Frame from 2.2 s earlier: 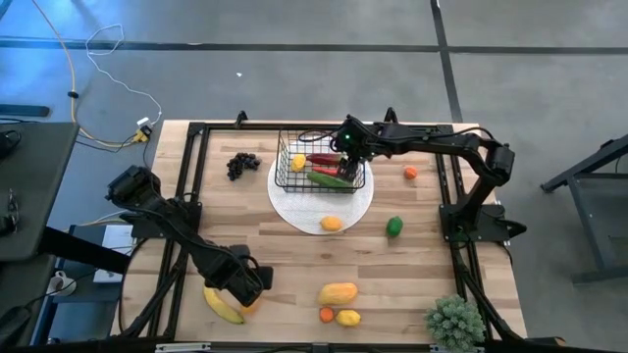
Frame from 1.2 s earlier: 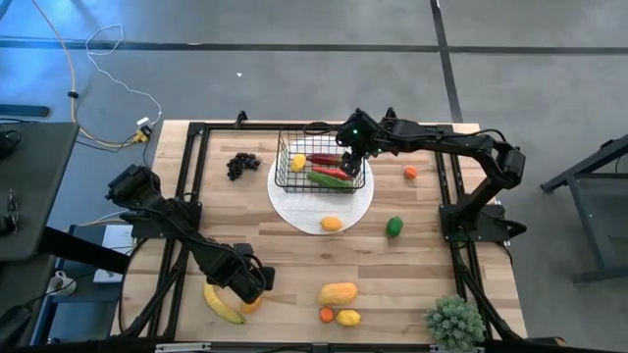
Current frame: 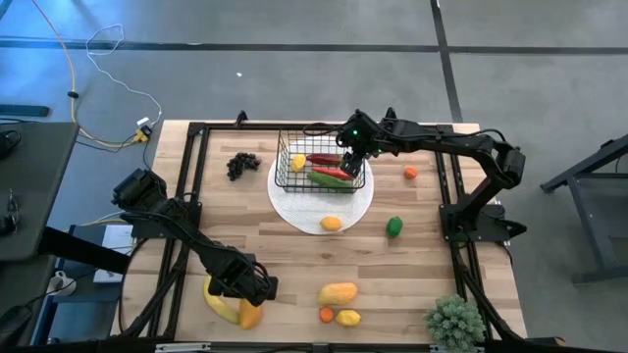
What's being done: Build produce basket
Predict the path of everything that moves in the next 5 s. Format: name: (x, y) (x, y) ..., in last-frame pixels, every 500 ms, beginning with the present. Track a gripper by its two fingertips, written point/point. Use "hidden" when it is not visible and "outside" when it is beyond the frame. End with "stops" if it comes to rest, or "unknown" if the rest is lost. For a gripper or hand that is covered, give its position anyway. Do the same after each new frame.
orange papaya: (250, 312) (253, 304) (258, 293) (270, 270) (277, 262) stops
robot's left gripper: (244, 296)/(257, 297) (250, 293)/(257, 294) (260, 276)/(264, 276) (267, 251)/(269, 252) (262, 244)/(268, 246) (265, 235)/(272, 240) (278, 233)/(279, 243) (282, 238)/(277, 248) (289, 241)/(284, 252) (287, 250)/(281, 260) (287, 253)/(277, 269)

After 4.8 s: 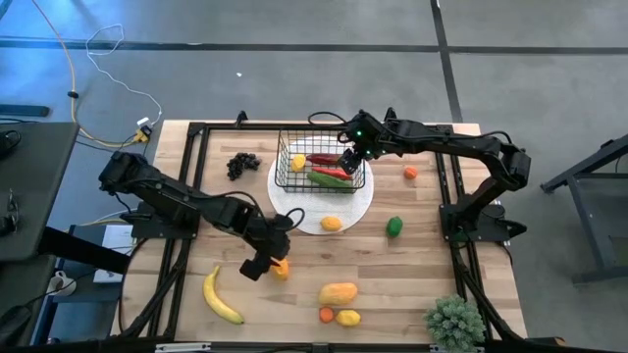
orange papaya: (279, 264) (279, 264) (282, 263) (284, 255) (293, 224) (300, 183) (302, 166) (301, 168) (303, 176) stops
robot's left gripper: (286, 255)/(279, 266) (286, 249)/(271, 271) (285, 249)/(274, 267) (284, 249)/(279, 260) (290, 217)/(290, 230) (296, 174)/(299, 187) (298, 158)/(301, 171) (296, 159)/(298, 174) (294, 161)/(297, 178) (288, 142)/(291, 159) (283, 131)/(287, 149)
robot's right gripper: (344, 157)/(352, 149) (343, 156)/(352, 149) (343, 156)/(352, 148) (343, 156)/(352, 148) (343, 156)/(352, 148) (342, 156)/(351, 148) (343, 155)/(353, 149) (350, 148)/(362, 145) (378, 133)/(391, 132) (398, 146)/(412, 145) (402, 165)/(415, 165)

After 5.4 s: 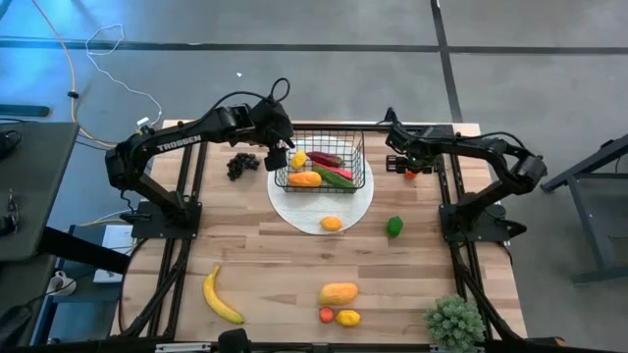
small red-orange fruit: (410, 173) hidden hidden hidden hidden hidden hidden (324, 185) stops
robot's left gripper: (283, 131)/(287, 148) (283, 131)/(287, 149) (276, 142)/(278, 159) (274, 147)/(276, 164) (275, 148)/(277, 164) (275, 148)/(277, 164) (269, 155)/(272, 171) (254, 174)/(256, 191) (239, 199)/(241, 217) (257, 204)/(261, 221) (267, 210)/(266, 229)
robot's right gripper: (404, 171)/(417, 172) (404, 175)/(410, 176) (384, 154)/(389, 155) (353, 142)/(357, 141) (336, 174)/(340, 172) (330, 182)/(338, 178) (328, 177)/(339, 172) (330, 173)/(341, 166) (330, 174)/(341, 167) (335, 171)/(345, 164) (340, 180)/(352, 174)

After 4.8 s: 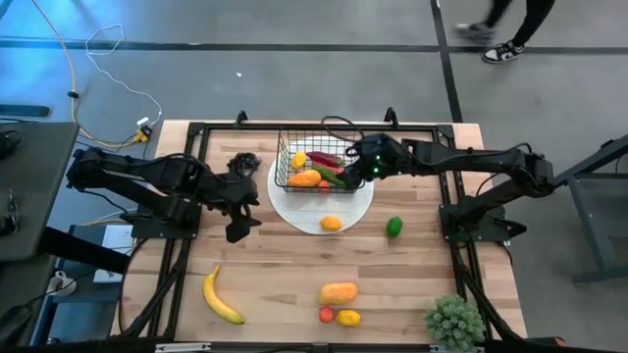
small yellow-orange mango: (331, 224) (331, 224) (331, 224) (331, 224) (331, 224) (331, 223) (332, 223) (332, 223) (333, 225) (334, 214) (323, 177)
robot's left gripper: (259, 205)/(261, 223) (280, 212)/(274, 234) (298, 205)/(289, 233) (321, 202)/(316, 228) (331, 203)/(328, 226) (335, 212)/(333, 233) (333, 211)/(332, 232) (332, 213)/(332, 231) (330, 222)/(330, 231) (334, 219)/(334, 228) (323, 172)/(326, 181)
robot's right gripper: (336, 176)/(347, 170) (341, 182)/(354, 177) (354, 173)/(366, 169) (367, 160)/(379, 156) (370, 158)/(383, 154) stops

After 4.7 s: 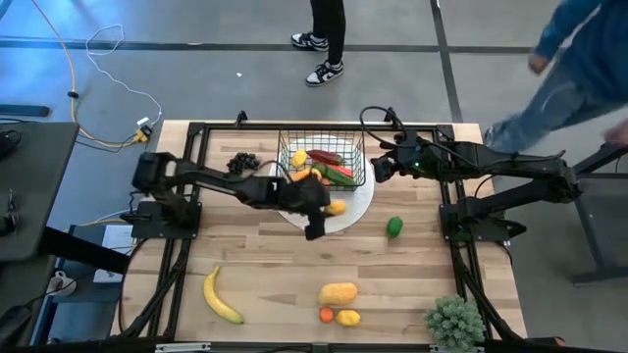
small yellow-orange mango: (335, 207) (316, 157) (304, 141) (298, 137) (297, 146) (297, 151) stops
green lime: (394, 227) (394, 227) (394, 227) (394, 227) (394, 227) (396, 227) (396, 229) (390, 227) (375, 209) (355, 175) (336, 141)
robot's left gripper: (333, 205)/(334, 214) (311, 155)/(315, 163) (298, 140)/(303, 147) (293, 137)/(297, 145) (290, 133)/(296, 146) (290, 127)/(296, 141) (285, 131)/(291, 144) (275, 135)/(280, 149) (259, 142)/(264, 156) (255, 144)/(261, 158) (255, 145)/(264, 156)
robot's right gripper: (371, 160)/(385, 155) (372, 161)/(385, 155) (374, 162)/(387, 157) (389, 189)/(404, 190) (387, 211)/(401, 216) (391, 221)/(406, 227) (390, 224)/(404, 228) (387, 225)/(394, 227) (379, 210)/(387, 212) (366, 170)/(374, 169) (336, 133)/(342, 130)

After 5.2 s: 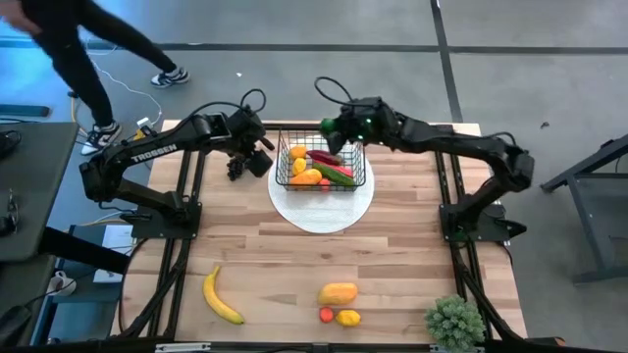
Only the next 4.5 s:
green lime: (328, 127) (313, 138) (302, 148) (307, 153) (311, 156) stops
robot's left gripper: (256, 148)/(265, 158) (258, 153)/(268, 162) (259, 156)/(268, 167) (253, 162)/(261, 174) (252, 176)/(257, 190) (241, 198)/(245, 213) (220, 232)/(227, 247) (205, 251)/(217, 262) (196, 267)/(211, 274) (198, 274)/(213, 279)
robot's right gripper: (322, 129)/(327, 125) (299, 139)/(303, 135) (295, 149)/(301, 145) (293, 150)/(303, 145) (303, 153)/(315, 147) (302, 173)/(314, 166) (304, 212)/(314, 202) (308, 238)/(316, 225) (313, 243)/(321, 229) (313, 243)/(322, 229)

